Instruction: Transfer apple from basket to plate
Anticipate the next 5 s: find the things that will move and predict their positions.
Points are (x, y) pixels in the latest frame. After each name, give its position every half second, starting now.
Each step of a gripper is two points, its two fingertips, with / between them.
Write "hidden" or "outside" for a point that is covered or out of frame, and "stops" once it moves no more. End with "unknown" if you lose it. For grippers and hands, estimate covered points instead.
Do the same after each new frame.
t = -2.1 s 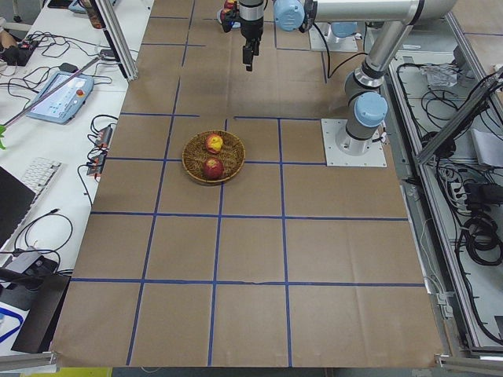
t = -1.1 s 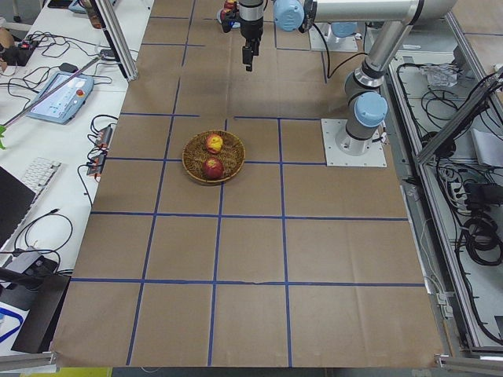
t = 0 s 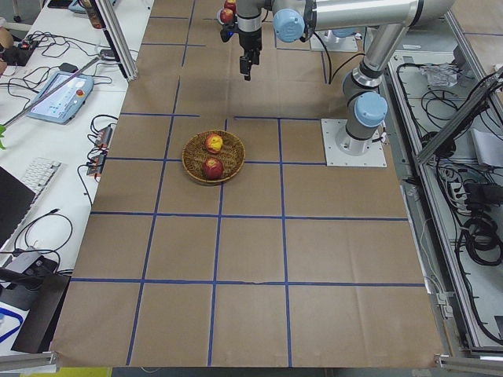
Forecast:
yellow-red apple: (214, 143) (214, 143) (214, 143) (214, 143) (214, 141) (214, 139) (215, 133) (217, 100) (220, 73) (221, 71) (223, 70)
robot's left gripper: (247, 82)/(256, 68) (230, 122)/(239, 108) (209, 139)/(220, 125) (204, 145)/(216, 132) (208, 149)/(220, 136) (214, 150)/(223, 139) (213, 142)/(220, 134) (216, 110)/(220, 102) (221, 76)/(223, 69) (224, 72)/(227, 66) (225, 75)/(227, 69)

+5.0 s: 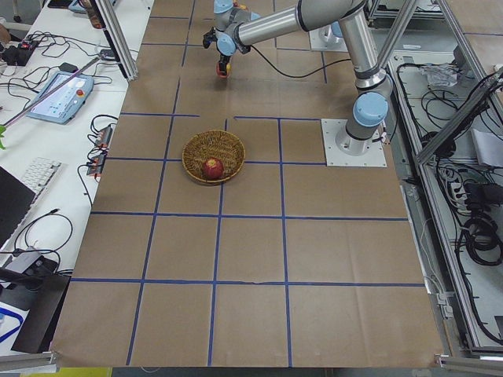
yellow-red apple: (223, 70) (223, 72) (222, 73) (222, 73) (222, 73) (222, 73) (222, 73) (222, 73) (222, 73) (223, 57) (225, 32)
robot's left gripper: (225, 75)/(227, 69) (223, 73)/(227, 63) (226, 52)/(230, 39) (246, 38)/(250, 24) (248, 43)/(251, 30) (246, 43)/(249, 29) (246, 44)/(250, 30) (245, 46)/(250, 32) (241, 53)/(246, 38) stops
robot's right gripper: outside outside outside outside (231, 8)/outside (223, 40)/(225, 28) (217, 62)/(220, 50) (217, 73)/(220, 61) (220, 80)/(223, 68) (222, 80)/(224, 71) (220, 62)/(222, 54)

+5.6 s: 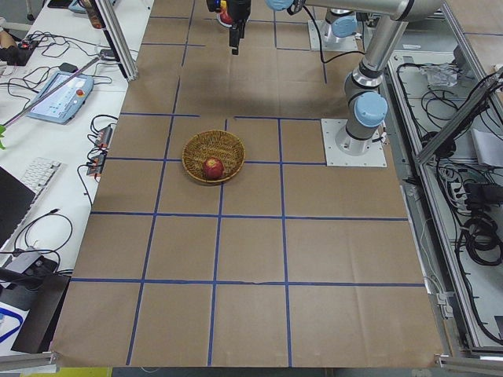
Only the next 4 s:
robot's right gripper: (221, 13)/(222, 6) outside (235, 0)/outside (236, 6)/(236, 0) (235, 7)/(235, 1) (234, 6)/outside outside outside outside

